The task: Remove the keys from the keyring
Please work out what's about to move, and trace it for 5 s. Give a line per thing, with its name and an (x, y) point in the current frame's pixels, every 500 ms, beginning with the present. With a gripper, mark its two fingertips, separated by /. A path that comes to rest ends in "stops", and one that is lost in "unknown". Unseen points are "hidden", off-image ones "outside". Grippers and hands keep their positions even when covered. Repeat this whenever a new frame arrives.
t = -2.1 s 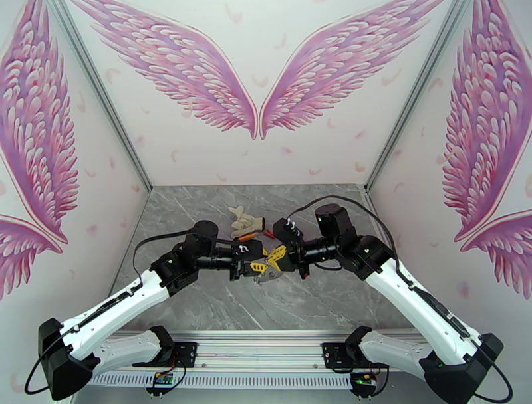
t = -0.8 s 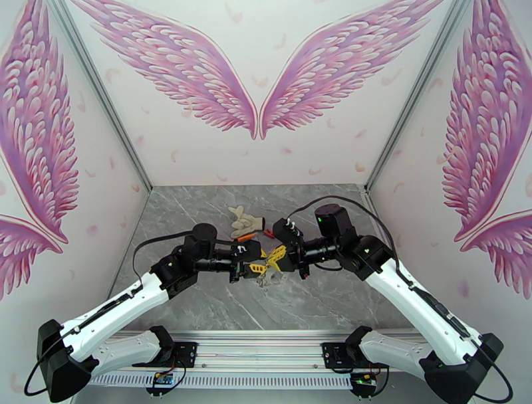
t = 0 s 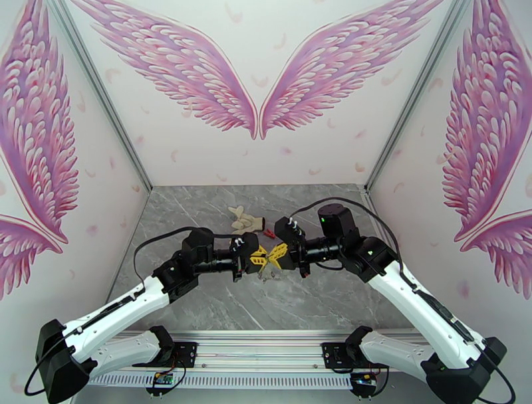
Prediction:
left gripper: (267, 261)/(268, 254) (267, 257)/(267, 253) (267, 255)/(266, 252) (266, 253)/(265, 250) (265, 251)/(263, 249) (260, 251)/(259, 246) (256, 250)/(254, 243) (251, 250)/(249, 240) (262, 272)/(259, 255) (268, 272)/(266, 254) (269, 271)/(269, 257)

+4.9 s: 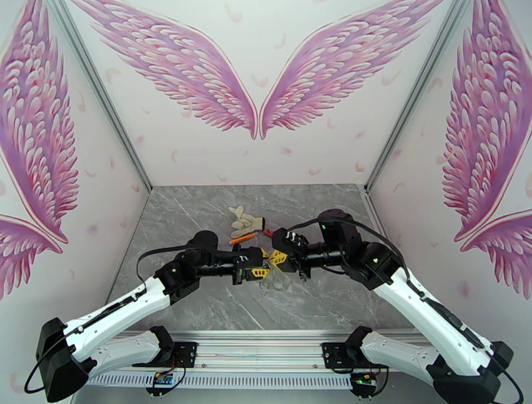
grey metal keyring holder with rings: (273, 276) (269, 272) (271, 271) (274, 271) (273, 271) (270, 272) (267, 265) (264, 268) (264, 273) (264, 271) (264, 268)
left gripper: (269, 271)/(269, 257) (269, 270)/(269, 257) (270, 269)/(269, 259) (270, 268)/(270, 261) (268, 266)/(268, 260) (266, 263)/(266, 258) (265, 263)/(263, 251) (265, 265)/(262, 247) (265, 266)/(264, 250) (265, 265)/(265, 254) (264, 264)/(265, 256)

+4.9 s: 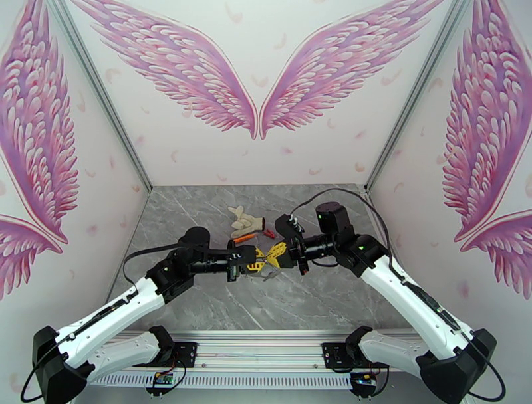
grey metal keyring holder with rings: (263, 268) (265, 266) (266, 264) (263, 266) (262, 269) (263, 274) (264, 278) (264, 279) (260, 275) (261, 269) (261, 263)
left gripper: (264, 264)/(265, 257) (263, 261)/(264, 255) (262, 258)/(263, 253) (261, 254)/(262, 250) (261, 253)/(260, 249) (260, 259)/(259, 251) (259, 265)/(258, 253) stops

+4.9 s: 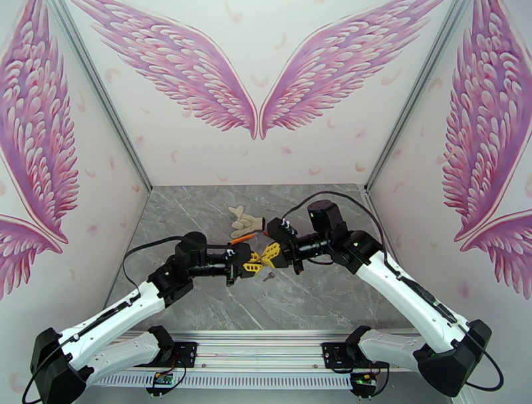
grey metal keyring holder with rings: (261, 261) (259, 271) stops

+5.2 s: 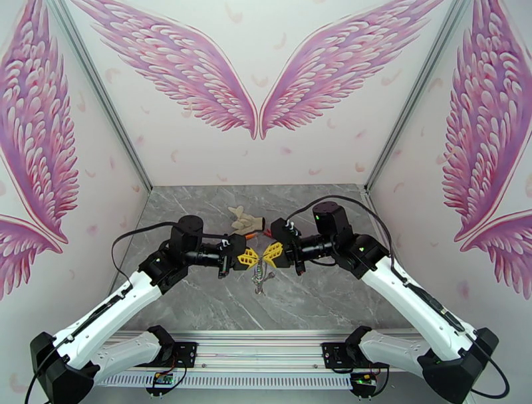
grey metal keyring holder with rings: (259, 275) (255, 271) (252, 268) (255, 272) (257, 271) (258, 270) (247, 262) (236, 253) (224, 257) (210, 269) (205, 268)
small silver key: (263, 258) (265, 259) (265, 259) (261, 254) (261, 254) (260, 254) (267, 264) (273, 274) (277, 283) (279, 289) hidden
left gripper: (258, 260)/(258, 258) (255, 256)/(256, 253) (254, 253)/(254, 250) (255, 256)/(255, 253) (256, 254)/(256, 252) (256, 253)/(256, 250) (245, 248)/(244, 245) (234, 243)/(232, 241) (219, 249)/(217, 247) (202, 264)/(199, 260) (194, 266)/(190, 263)
right gripper: (263, 256)/(263, 259) (265, 257)/(265, 259) (266, 256)/(266, 260) (264, 251)/(264, 258) (262, 252)/(262, 256) (259, 252)/(260, 254) (266, 262)/(267, 265) (273, 273)/(273, 275) (276, 281)/(277, 284) (278, 289)/(279, 292) (280, 287)/(281, 289)

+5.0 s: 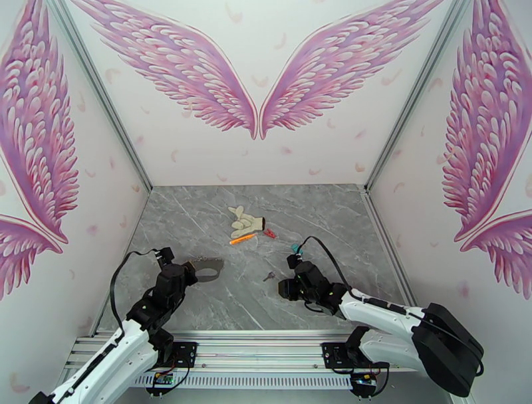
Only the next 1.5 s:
left gripper: (194, 266)/(190, 263) (191, 273)/(185, 268) (182, 260)/(160, 260) (186, 245)/(154, 247)
right gripper: (280, 287)/(281, 289) (282, 280)/(282, 289) (313, 260)/(331, 263) (317, 244)/(346, 245)

